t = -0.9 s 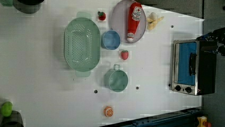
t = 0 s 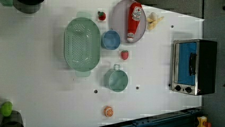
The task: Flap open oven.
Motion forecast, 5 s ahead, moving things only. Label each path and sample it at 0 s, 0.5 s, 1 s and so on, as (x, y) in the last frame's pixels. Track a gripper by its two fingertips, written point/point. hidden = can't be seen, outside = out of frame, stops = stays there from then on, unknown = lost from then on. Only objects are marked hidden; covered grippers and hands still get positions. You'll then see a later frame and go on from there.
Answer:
blue oven door with black handle: (186, 64) (186, 64) (186, 64) (186, 64) (186, 64) (186, 64) (185, 64) (181, 64) (175, 63) (171, 63) (167, 63)
robot gripper: outside outside outside (202, 67)/(202, 68) (196, 66)/(196, 67) (192, 65)/(192, 67) (189, 65)/(189, 67) (181, 65)/(181, 66) (170, 63)/(170, 65) (164, 61)/(164, 63) (159, 59)/(159, 61)

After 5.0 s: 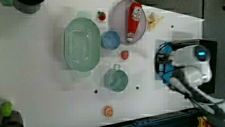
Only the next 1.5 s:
robot gripper: (158, 59)/(158, 61) (195, 57)/(196, 59) outside (209, 64)/(210, 66)

